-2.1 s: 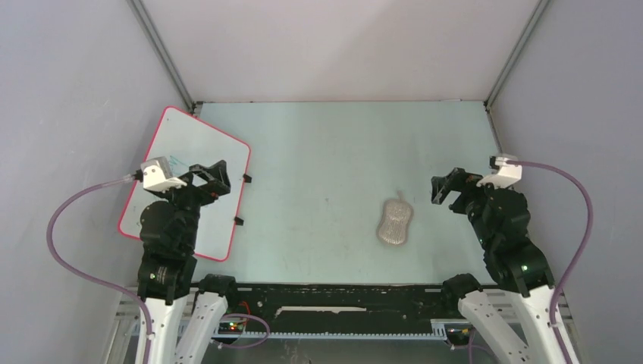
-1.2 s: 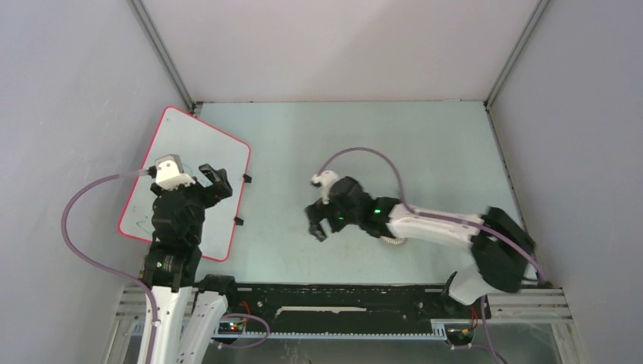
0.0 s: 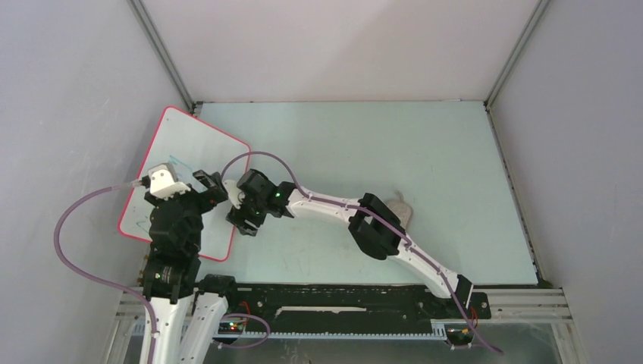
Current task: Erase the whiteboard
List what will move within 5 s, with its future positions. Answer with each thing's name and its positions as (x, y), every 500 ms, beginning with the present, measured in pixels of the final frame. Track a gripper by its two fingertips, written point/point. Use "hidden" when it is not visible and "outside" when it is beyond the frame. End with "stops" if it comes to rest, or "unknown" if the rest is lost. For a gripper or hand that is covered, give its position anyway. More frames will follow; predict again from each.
red-framed whiteboard: (188, 186) (188, 186) (188, 186) (188, 186) (189, 186) (200, 187) (239, 185) (265, 189) (275, 193) stops
robot's left gripper: (186, 185)/(217, 172) (185, 186)/(215, 172) (186, 186)/(216, 173) (185, 186)/(215, 173) (185, 186)/(216, 173) (185, 186)/(216, 173) (185, 186)/(216, 172) (205, 176)/(235, 166) (221, 178)/(245, 167) (227, 177)/(240, 172) (235, 176)/(241, 174)
robot's right gripper: (243, 232)/(250, 215) (237, 229)/(244, 214) (238, 226)/(242, 218) (238, 225)/(241, 219) (239, 222)/(240, 220) (253, 221)/(255, 218) (287, 223)/(289, 220) (316, 235)/(318, 232) (321, 236)/(323, 234) (321, 236)/(323, 234) (325, 239)/(329, 234)

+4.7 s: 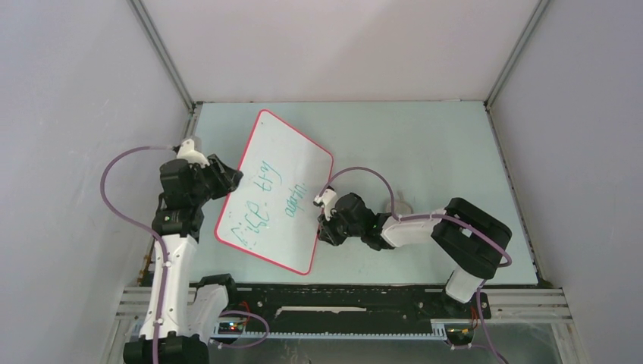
grey sponge: (395, 221) (395, 221) (395, 221) (395, 221) (394, 220) (389, 216) (363, 210) (314, 204) (270, 212) (258, 225) (277, 224)
robot's right gripper: (322, 236)/(324, 234) (335, 241)/(349, 231) (368, 214)/(391, 216) (385, 213)/(407, 217) (380, 216)/(397, 218) (385, 215)/(386, 215) (376, 210)/(376, 210) (305, 198)/(305, 198) (250, 226)/(250, 226) (251, 229)/(251, 229) (277, 227)/(277, 227)

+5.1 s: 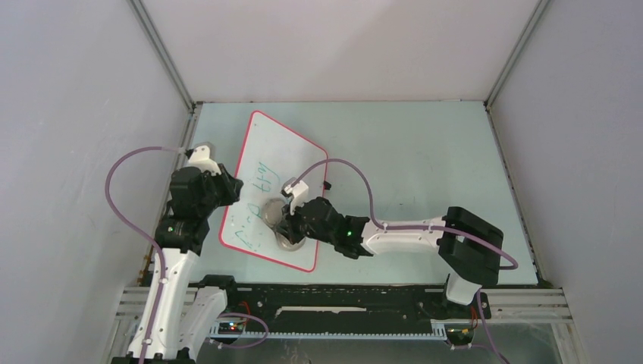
grey sponge: (283, 223) (259, 216) (282, 229) (255, 225) (268, 232) (272, 236) (243, 231) (264, 237) (252, 239) (278, 242) (246, 236)
robot's right gripper: (276, 227)/(276, 227) (252, 221)/(252, 221) (281, 234)/(281, 234) (238, 231)/(238, 231) (275, 240)/(275, 240) (260, 239)/(260, 239) (235, 233)/(235, 233) (262, 243)/(262, 243) (233, 243)/(233, 243) (274, 251)/(274, 251) (239, 242)/(239, 242)

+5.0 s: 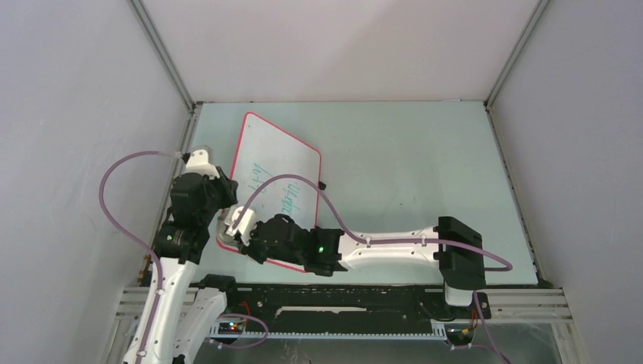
grey sponge: (243, 235) (279, 237) (261, 223) (259, 213) (281, 206) (257, 203) (291, 208) (254, 216) (256, 209) (314, 201) (306, 201)
robot's right gripper: (237, 241)/(237, 241) (275, 241)/(275, 241) (254, 227)/(254, 227) (257, 213)/(257, 213) (278, 210)/(278, 210) (244, 205)/(244, 205) (285, 211)/(285, 211) (243, 216)/(243, 216) (248, 206)/(248, 206) (307, 197)/(307, 197) (274, 199)/(274, 199)

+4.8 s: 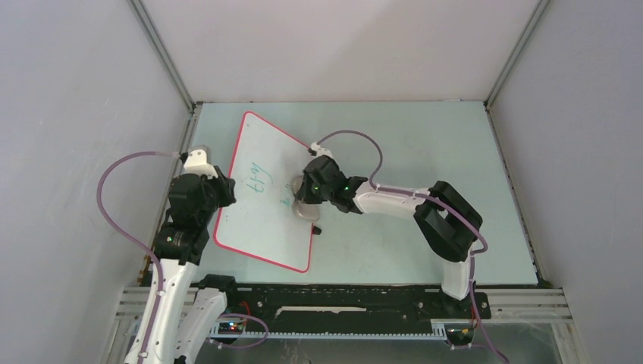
grey sponge: (306, 198) (306, 207) (283, 209) (285, 214) (289, 212) (286, 202) (292, 193) (279, 187) (309, 191) (263, 170) (296, 179)
robot's right gripper: (296, 197)/(296, 197) (278, 205)/(278, 205) (293, 208)/(293, 208) (262, 217)/(262, 217) (297, 218)/(297, 218) (251, 204)/(251, 204) (297, 198)/(297, 198) (243, 181)/(243, 181) (307, 190)/(307, 190) (256, 168)/(256, 168) (288, 179)/(288, 179)

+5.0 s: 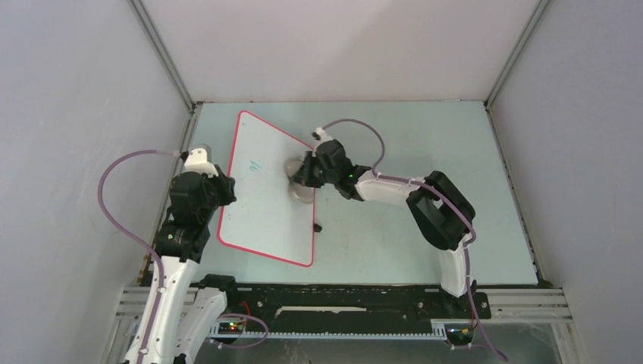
grey sponge: (299, 180) (272, 172) (266, 168) (302, 175) (247, 163) (306, 174) (261, 161) (296, 171) (296, 179) (270, 196) (323, 209)
robot's right gripper: (292, 180)/(292, 180) (268, 174)/(268, 174) (257, 166)/(257, 166) (294, 176)/(294, 176) (237, 163)/(237, 163) (301, 175)/(301, 175) (236, 161)/(236, 161) (281, 170)/(281, 170) (284, 178)/(284, 178) (263, 196)/(263, 196) (314, 212)/(314, 212)

